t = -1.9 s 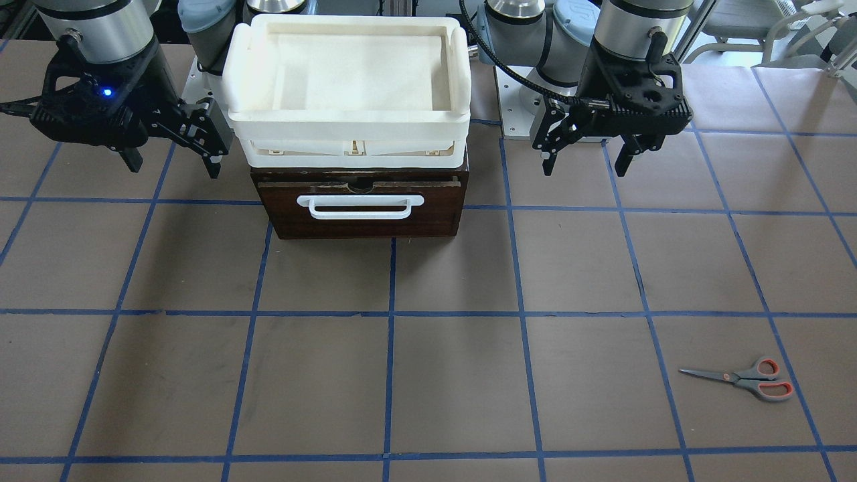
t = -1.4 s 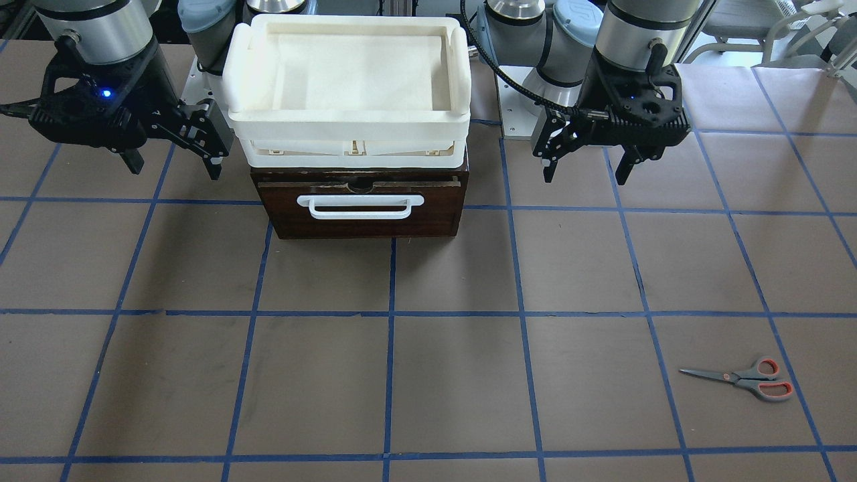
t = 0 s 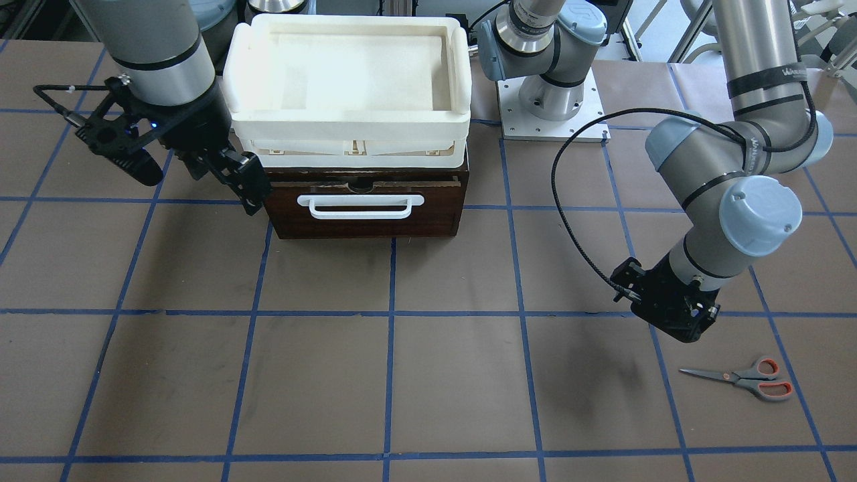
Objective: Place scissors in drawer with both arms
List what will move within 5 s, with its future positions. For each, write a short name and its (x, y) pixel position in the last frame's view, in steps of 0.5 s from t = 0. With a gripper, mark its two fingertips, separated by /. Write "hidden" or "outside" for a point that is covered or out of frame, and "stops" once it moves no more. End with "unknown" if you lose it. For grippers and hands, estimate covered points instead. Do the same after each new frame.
robot's left gripper: (664, 325)/(616, 298) (725, 358)/(689, 317) (754, 384)/(735, 336) (753, 401)/(739, 352) (743, 404)/(729, 356) (740, 404)/(728, 359) (736, 402)/(725, 361) (737, 400)/(727, 363) (733, 390)/(729, 373) (737, 390)/(733, 374) (744, 390)/(739, 375)
robot's right gripper: (253, 211)/(204, 178) (309, 231)/(269, 191) (342, 247)/(311, 204) (358, 255)/(334, 209) (368, 258)/(351, 210) (375, 258)/(359, 210) (373, 253)/(359, 205) (371, 250)/(358, 201) (371, 252)/(358, 204) stops

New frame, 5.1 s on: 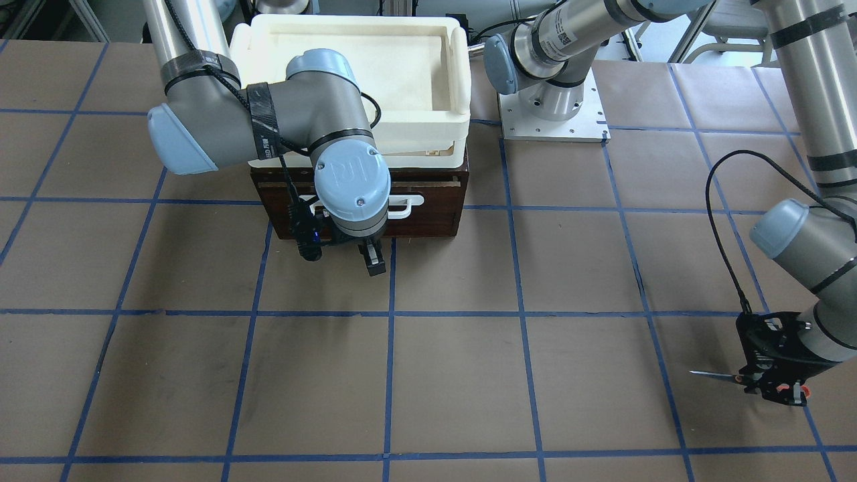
scissors with orange-grey handles: (758, 382) (749, 345) (741, 309) (697, 249) (646, 190) (629, 188) (612, 186) stops
wooden drawer with white handle: (360, 182) (360, 184) (360, 186) (360, 188) (360, 190) (360, 194) (360, 197) (360, 200) (359, 202) (359, 205) (359, 210)
robot's left gripper: (746, 390)/(741, 375) (750, 378)/(744, 361) (729, 328)/(722, 310) (692, 252)/(683, 234) (633, 199)/(627, 181) (599, 194)/(593, 176) stops
robot's right gripper: (372, 257)/(359, 209) (372, 259)/(359, 212) (369, 267)/(355, 219) (367, 272)/(350, 224) (367, 277)/(349, 229) (367, 284)/(349, 236) (367, 286)/(347, 238) (368, 291)/(348, 243) (369, 296)/(348, 248) (367, 301)/(346, 253) (366, 308)/(344, 260)

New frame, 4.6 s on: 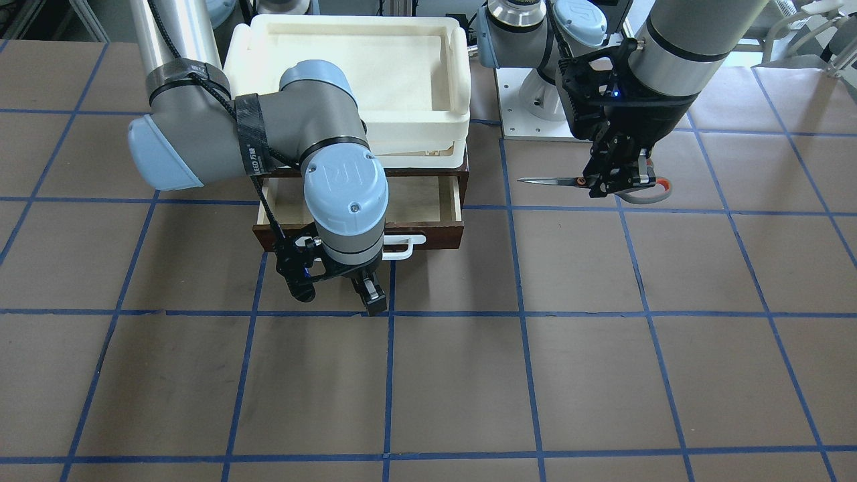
wooden drawer with white handle: (359, 205) (359, 211) (358, 215) (358, 219) (358, 222) (358, 226) (358, 229) (357, 232) (356, 235) stops
robot's right gripper: (366, 302)/(345, 253) (367, 310)/(345, 261) (367, 315)/(345, 267) (364, 321)/(341, 273) (366, 328)/(343, 280) (367, 334)/(343, 285) (364, 337)/(340, 288) (364, 340)/(340, 292) (365, 347)/(340, 298) (364, 352)/(339, 303) (359, 336)/(333, 287)

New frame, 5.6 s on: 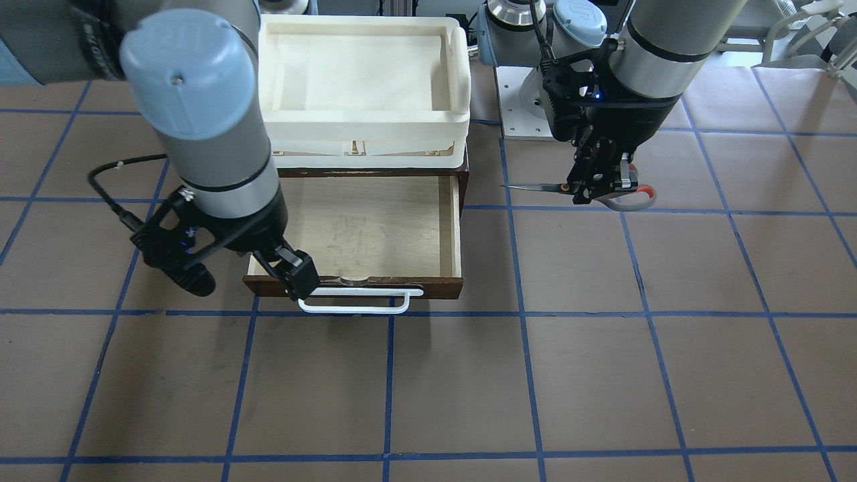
scissors with orange-grey handles: (589, 193) (559, 196) (487, 212) (410, 230) (382, 233) (378, 228) (374, 224) (374, 232) (375, 241) stops
robot's left gripper: (577, 202)/(571, 185) (513, 212)/(509, 195) (441, 227)/(439, 210) (386, 244)/(386, 228) (371, 245)/(371, 229) (367, 238)/(367, 222) (363, 232)/(364, 217) (362, 232)/(363, 215) (360, 244)/(363, 196) (368, 246)/(369, 196) (430, 261)/(404, 213)
robot's right gripper: (296, 294)/(247, 254) (211, 255)/(137, 236) (179, 204)/(98, 198) (191, 190)/(112, 185) (195, 180)/(116, 175) (194, 176)/(115, 171) (198, 167)/(120, 162) stops

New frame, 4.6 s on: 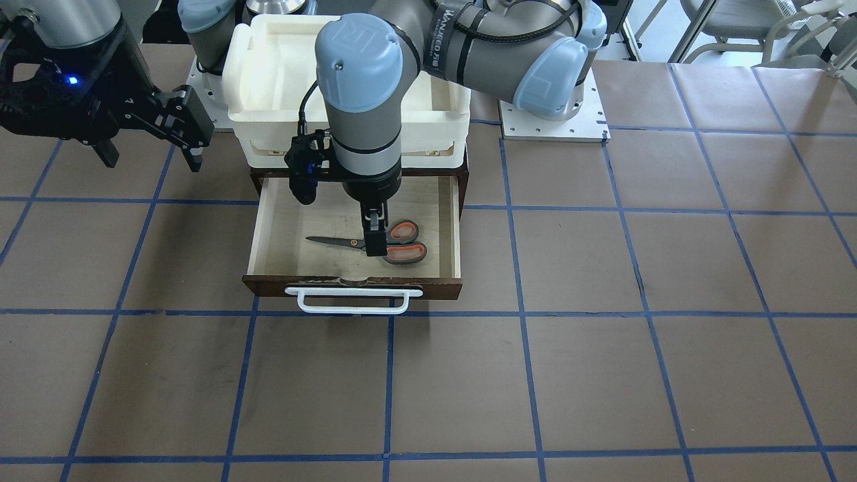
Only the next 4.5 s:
robot's left gripper: (376, 249)/(374, 199) (442, 261)/(411, 213) (546, 234)/(481, 207) (617, 192)/(543, 182) (620, 189)/(548, 187) (618, 186)/(547, 185) (617, 185)/(546, 184) (608, 186)/(538, 183) stops

